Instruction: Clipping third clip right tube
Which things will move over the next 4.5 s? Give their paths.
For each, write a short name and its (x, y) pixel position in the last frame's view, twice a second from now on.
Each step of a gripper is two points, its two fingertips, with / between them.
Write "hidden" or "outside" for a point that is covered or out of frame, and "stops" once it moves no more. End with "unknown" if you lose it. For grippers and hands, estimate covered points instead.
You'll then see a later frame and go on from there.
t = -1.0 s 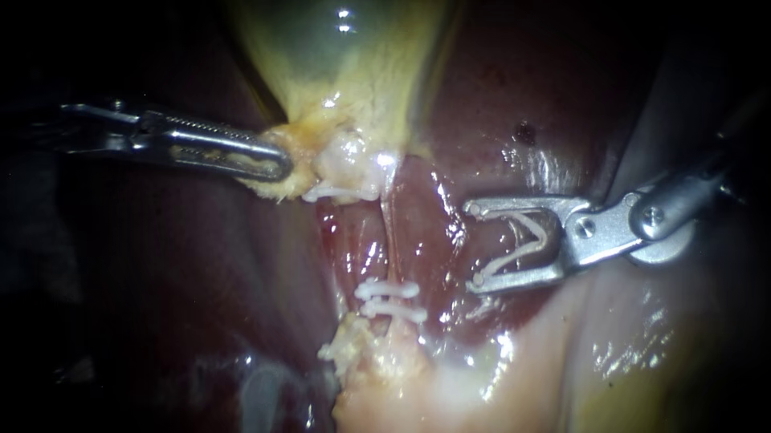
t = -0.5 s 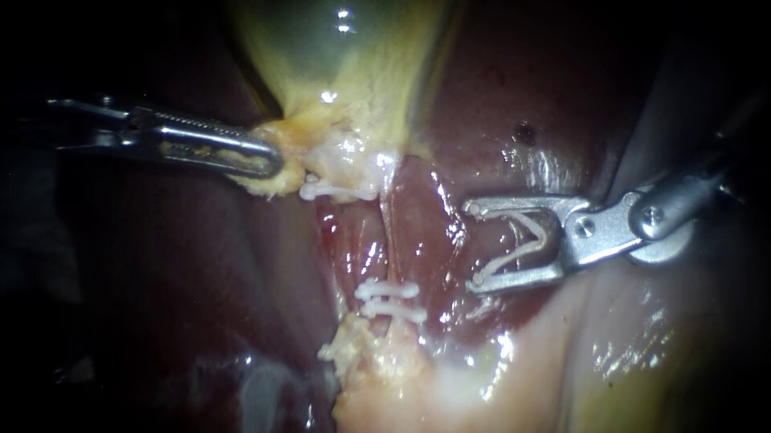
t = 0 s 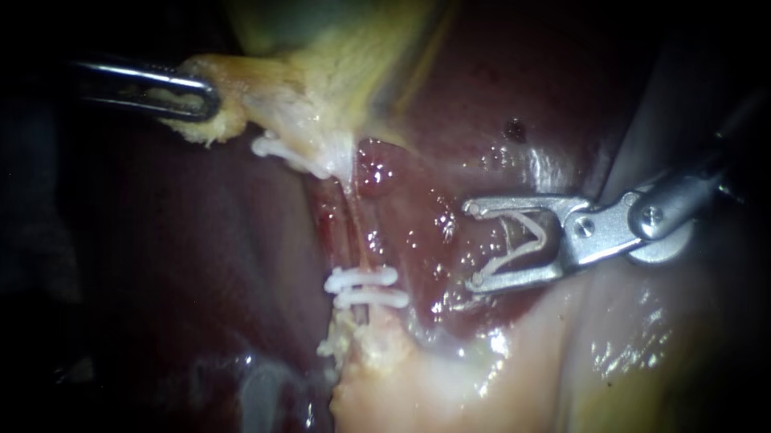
white surgical clip: (511, 242) (468, 230) (425, 219) (385, 214) (364, 213) (353, 219) (344, 228) stops
right gripper: (465, 207)/(470, 286) (427, 198)/(422, 271) (388, 188)/(375, 257) (352, 186)/(334, 249) (331, 185)/(316, 246) (316, 191)/(304, 253) (304, 198)/(294, 262) (299, 205)/(292, 262) (300, 213)/(294, 256) (300, 218)/(295, 253)

